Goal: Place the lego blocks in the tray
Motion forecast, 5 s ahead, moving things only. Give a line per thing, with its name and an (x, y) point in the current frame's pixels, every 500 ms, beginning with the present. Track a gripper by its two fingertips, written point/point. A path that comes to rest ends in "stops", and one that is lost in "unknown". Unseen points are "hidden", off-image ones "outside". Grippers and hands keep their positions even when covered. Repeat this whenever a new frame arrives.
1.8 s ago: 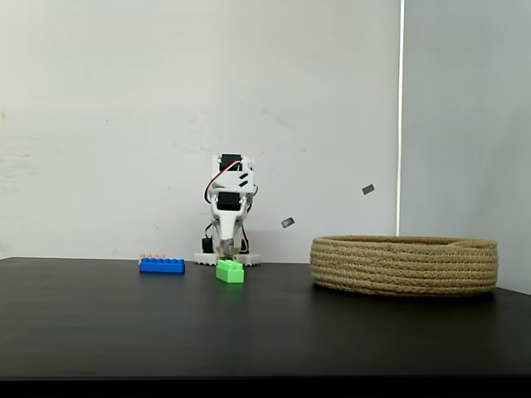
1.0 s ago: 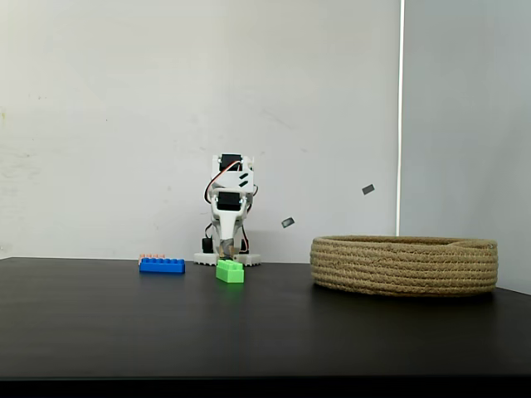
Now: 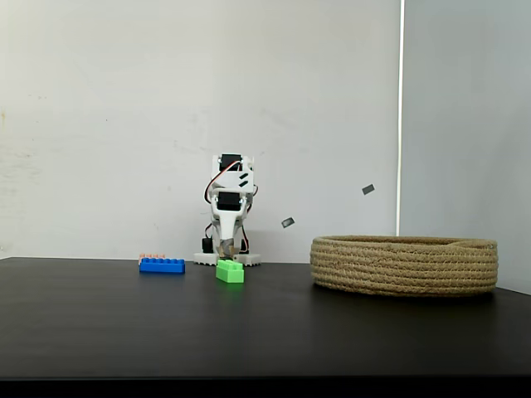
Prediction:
blue lego block: (162, 265) (162, 265) (162, 265) (162, 265) (162, 265) (162, 265) (202, 238) (241, 211) (281, 184) (365, 212) (390, 228)
gripper: (233, 261)/(233, 261) (223, 237)/(207, 236) (208, 242)/(179, 241) (180, 255)/(149, 252) (170, 271)/(137, 267) (171, 275)/(133, 270) (169, 282)/(157, 280) (190, 241)/(179, 240) (292, 187)/(280, 189) (378, 222)/(366, 225) (396, 219)/(353, 234)

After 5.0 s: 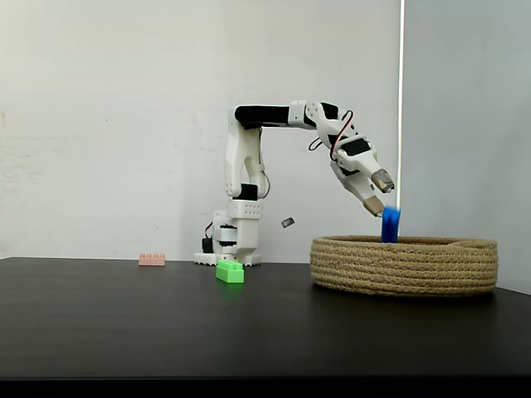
green lego block: (230, 271) (230, 271) (230, 271) (230, 271) (230, 271) (230, 272) (231, 272) (262, 246) (293, 220) (319, 200) hidden
gripper: (396, 219)/(353, 234) (342, 220)/(287, 230) (250, 212)/(201, 225) (242, 245)/(214, 254) (240, 262)/(205, 270) (233, 282)/(197, 286) (234, 290)/(197, 295) (245, 298)/(230, 301) (261, 273)/(249, 274) (355, 195)/(343, 201) (394, 197)/(367, 209)

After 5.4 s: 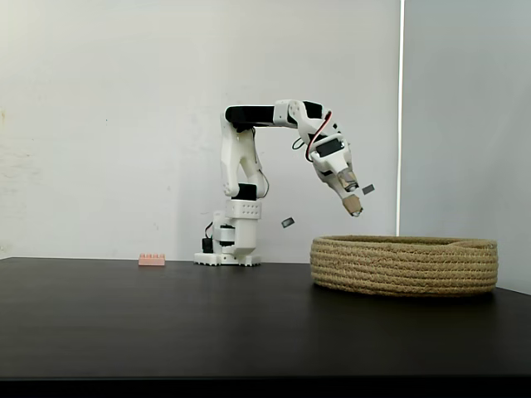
pink lego block: (152, 260) (152, 260) (152, 260) (152, 260) (152, 260) (152, 260) (152, 260) (152, 260) (175, 231) (234, 198) (320, 212)
gripper: (370, 214)/(322, 234) (240, 241)/(185, 241) (170, 243)/(109, 241) (164, 257)/(106, 260) (167, 264)/(113, 271) (155, 269)/(103, 274) (150, 279)/(111, 283) (149, 281)/(136, 282) (163, 247)/(151, 248) (246, 213)/(233, 212) (334, 199)/(316, 202)

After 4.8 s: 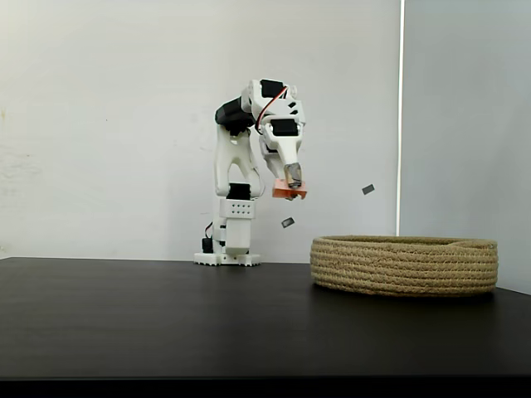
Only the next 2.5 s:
pink lego block: (290, 190) (367, 245) hidden hidden hidden hidden
gripper: (304, 196)/(289, 197) (374, 210)/(346, 219) (348, 226)/(322, 232) (263, 215)/(263, 215) (242, 241)/(242, 241) (243, 243)/(243, 243)

